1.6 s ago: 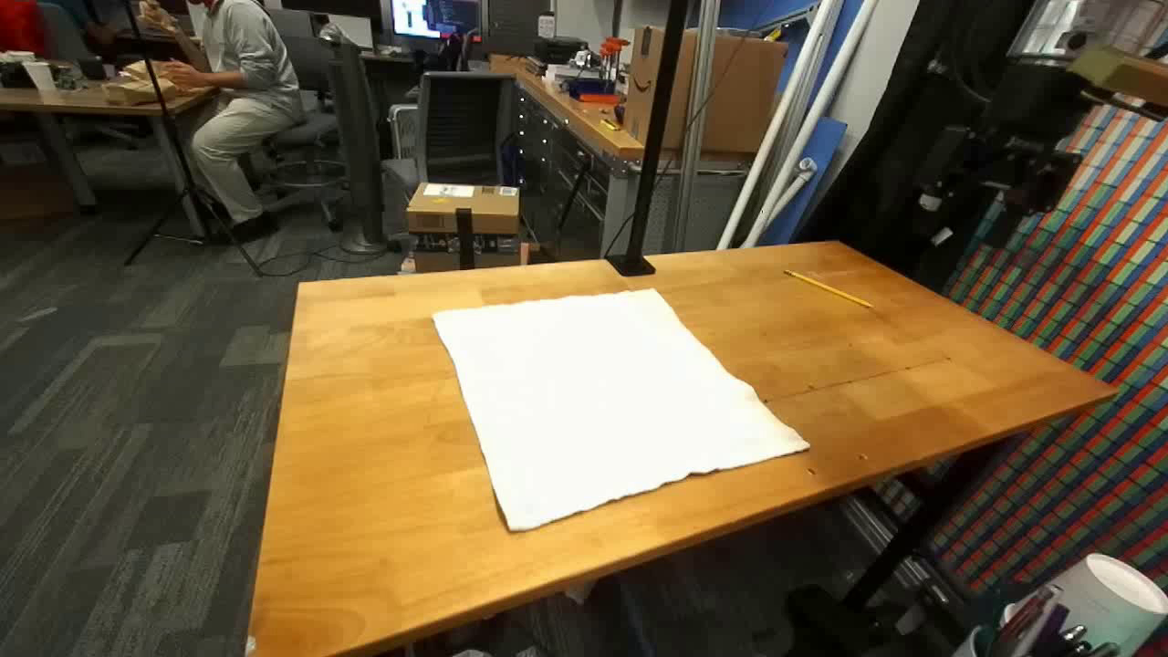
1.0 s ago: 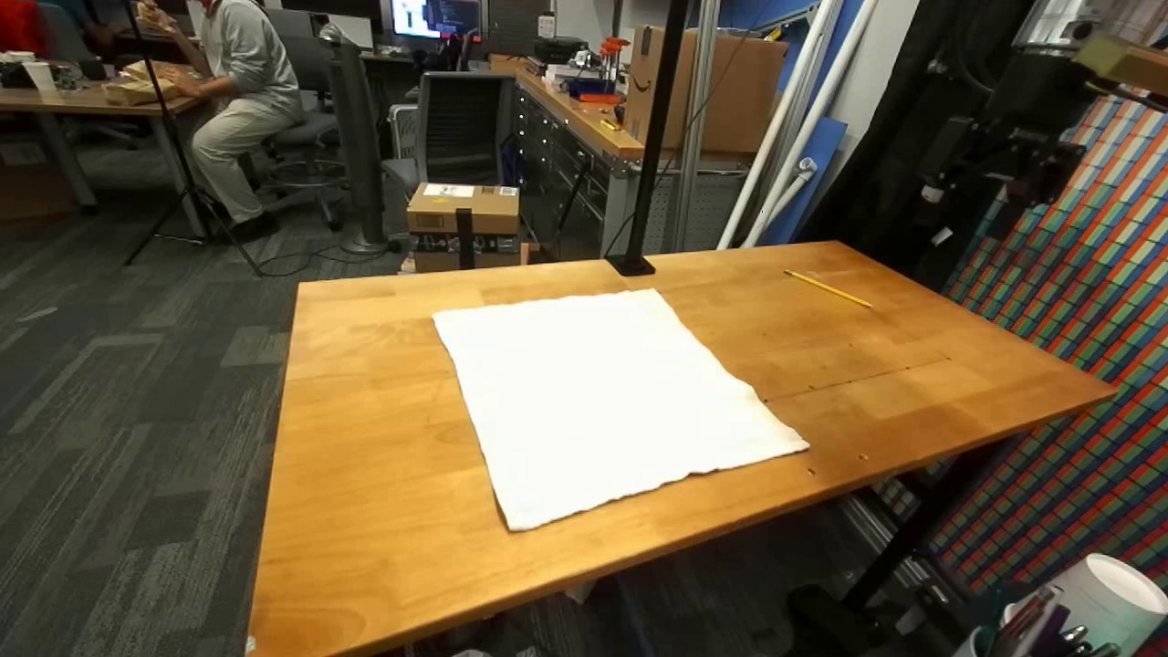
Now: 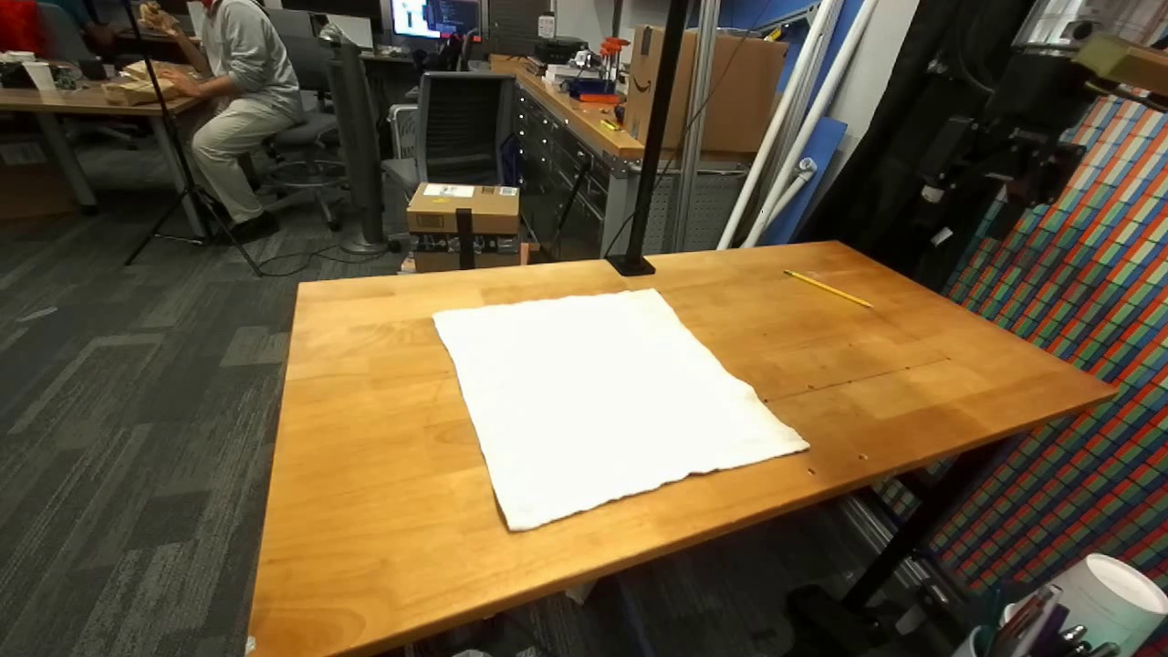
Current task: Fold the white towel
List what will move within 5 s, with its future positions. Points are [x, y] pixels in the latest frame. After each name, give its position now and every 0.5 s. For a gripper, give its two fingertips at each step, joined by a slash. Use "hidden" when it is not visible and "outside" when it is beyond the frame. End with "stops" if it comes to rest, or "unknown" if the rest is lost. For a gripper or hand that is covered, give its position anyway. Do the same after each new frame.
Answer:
gripper: [996, 238]/[931, 227] [988, 240]/[923, 230] [939, 212]/[877, 214] [882, 230]/[817, 231] [863, 286]/[794, 277] [851, 340]/[782, 336] [829, 377]/[766, 379] [815, 380]/[756, 383] [803, 408]/[742, 409] stops

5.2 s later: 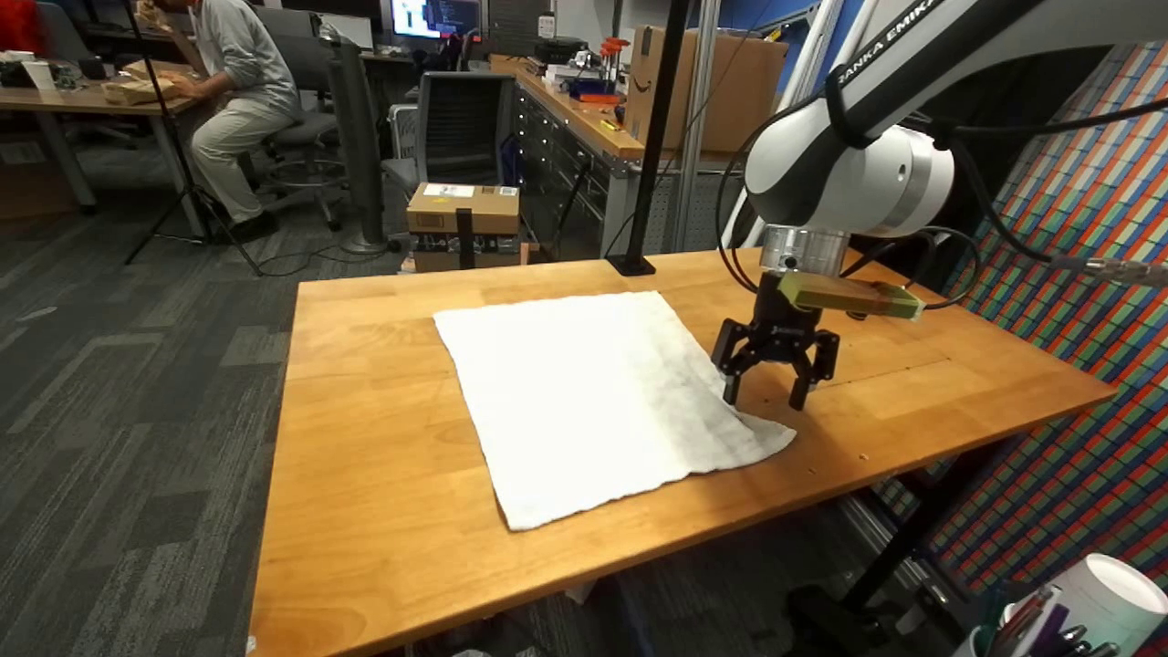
white towel: [591, 398] [591, 398] [591, 398] [595, 397] [601, 396] [615, 382] [612, 368] [601, 359] [590, 356] [580, 354] [569, 352]
gripper: [795, 409]/[733, 405] [783, 410]/[722, 408] [772, 414]/[716, 413] [756, 416]/[730, 416] [742, 414]/[735, 414] [746, 360]/[739, 361] [715, 315]/[709, 317] [677, 287]/[671, 290] [626, 247]/[620, 251] [583, 254]/[578, 258] [564, 247]/[560, 253]

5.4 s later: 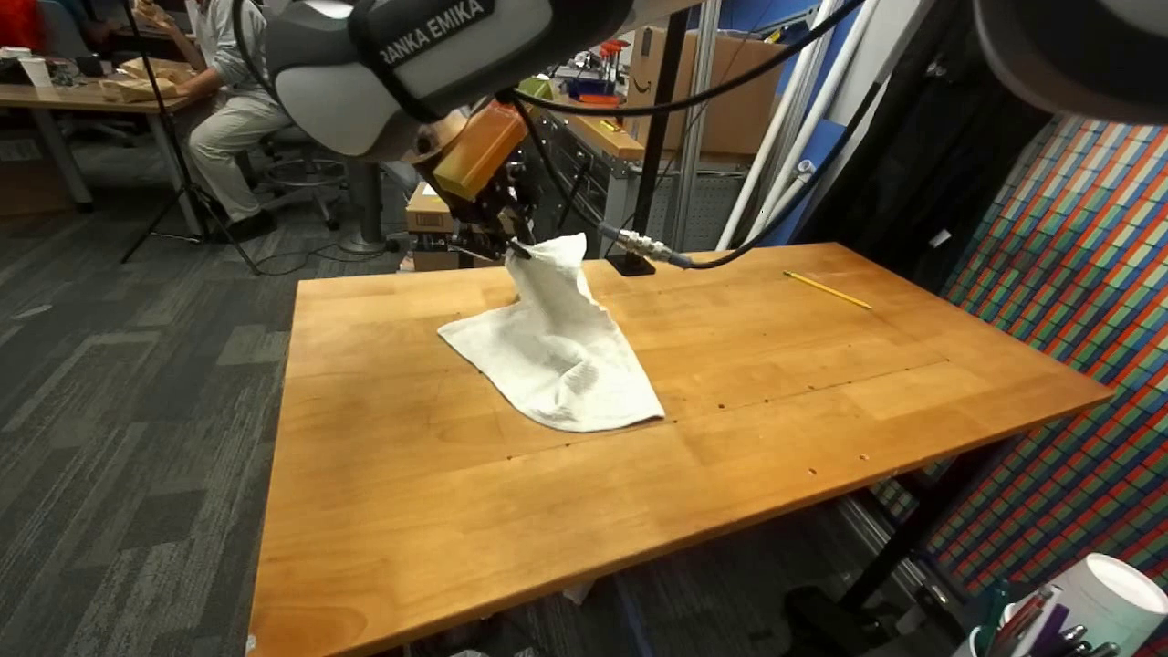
gripper: [531, 249]/[527, 255] [501, 283]/[497, 290] [507, 277]/[503, 284] [545, 229]/[522, 262] [633, 187]/[589, 231] [672, 225]/[614, 247] [691, 258]/[624, 262] [698, 276]/[637, 281] [701, 322]/[644, 332] [715, 377]/[658, 392] [710, 379]/[657, 401]

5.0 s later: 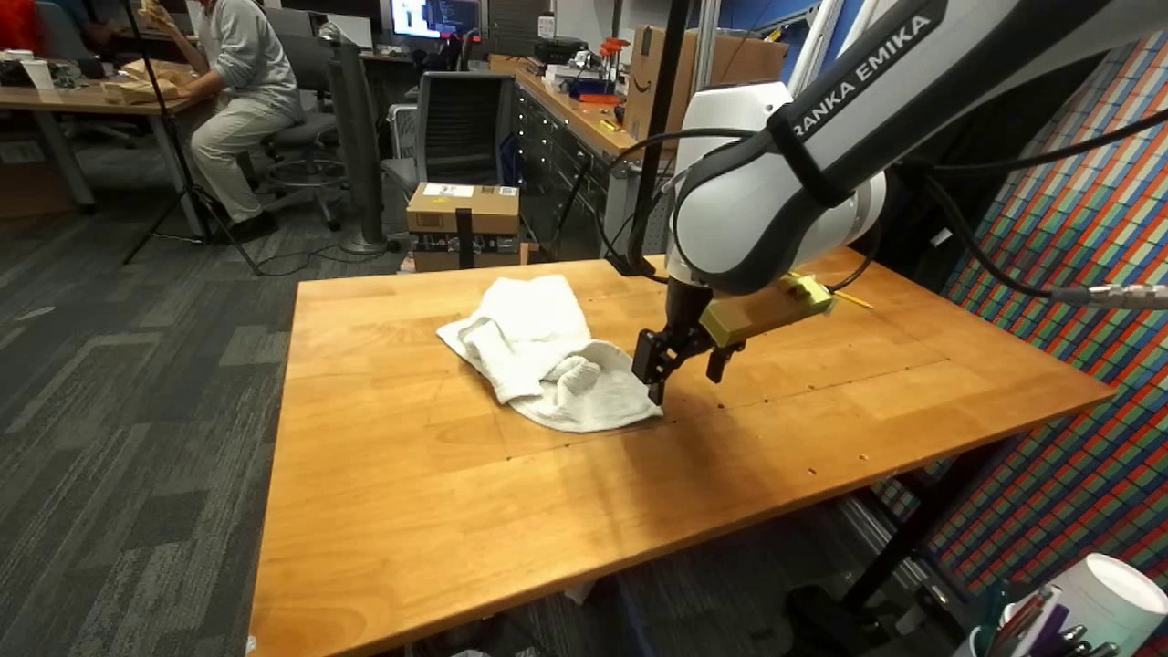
white towel: [549, 358] [549, 358] [549, 358] [549, 358] [550, 357] [551, 356] [553, 352] [551, 343] [547, 334] [538, 327] [526, 323]
gripper: [710, 379]/[657, 401] [699, 375]/[645, 397] [684, 377]/[629, 398] [682, 386]/[627, 407] [681, 391]/[628, 413] [666, 403]/[642, 413] [657, 404]/[653, 405] [662, 345]/[659, 346] [660, 300]/[658, 301] [607, 242]/[604, 243] [550, 235]/[547, 237]

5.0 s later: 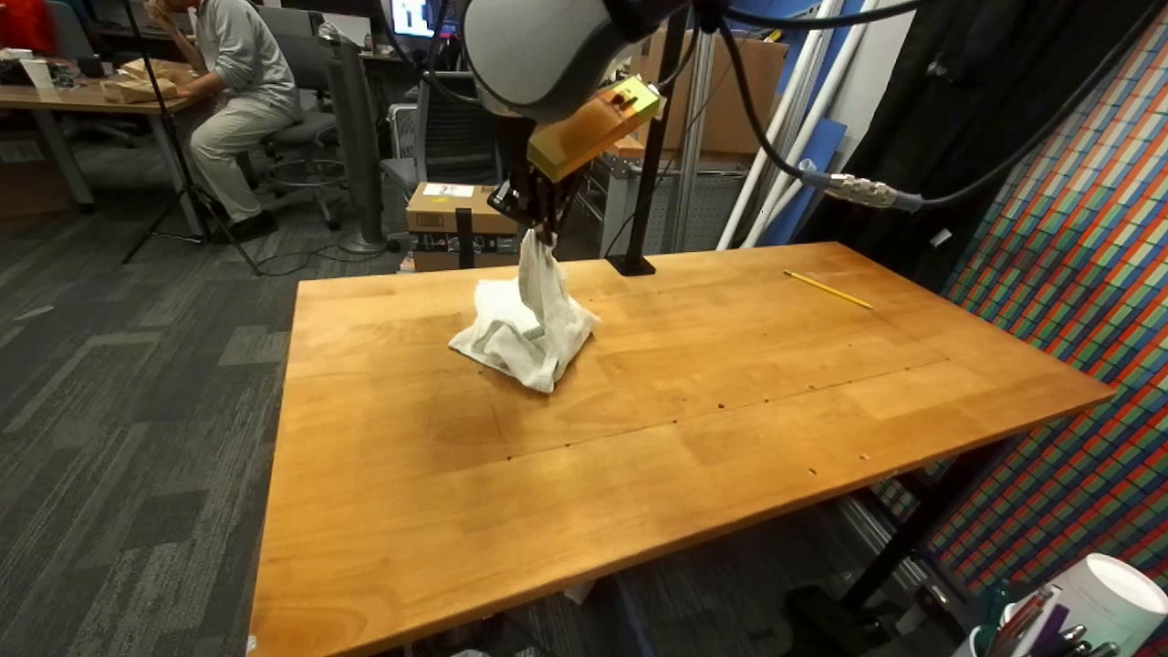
white towel: [526, 323] [521, 317] [508, 286] [509, 296] [510, 302] [512, 307] stops
gripper: [550, 235]/[547, 237] [531, 222]/[528, 224] [523, 159]/[520, 161] [547, 194]/[545, 195] [564, 201]/[559, 205] [579, 188]/[565, 197] [600, 166]/[561, 190] [594, 184]/[549, 206] [582, 200]/[533, 210] [593, 204]/[544, 212] [588, 221]/[539, 227]

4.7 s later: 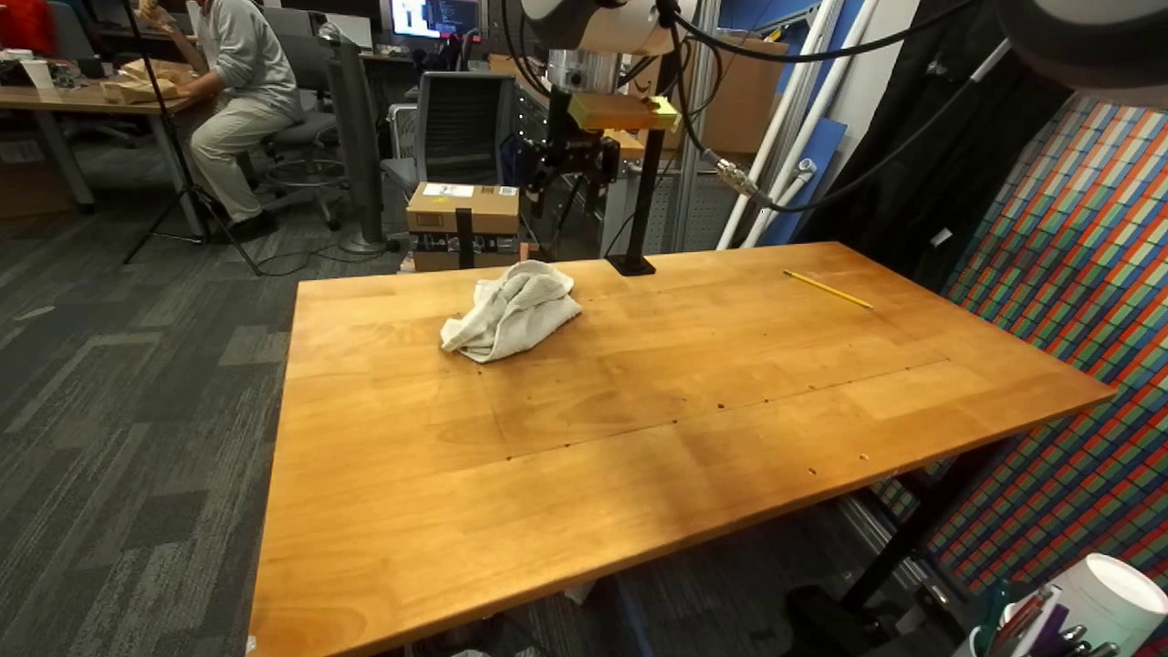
white towel: [513, 312] [513, 312] [513, 312] [513, 312] [513, 312] [513, 312] [513, 312] [513, 312] [518, 312] [539, 305] [569, 271]
gripper: [591, 211]/[541, 217] [587, 232]/[538, 239] [587, 251]/[542, 260] [585, 265]/[540, 275] [584, 280]/[540, 290] [581, 286]/[547, 294] [585, 287]/[546, 296] [588, 288]/[546, 298] [581, 296]/[553, 303] [581, 290]/[577, 291] [611, 223]/[607, 224]

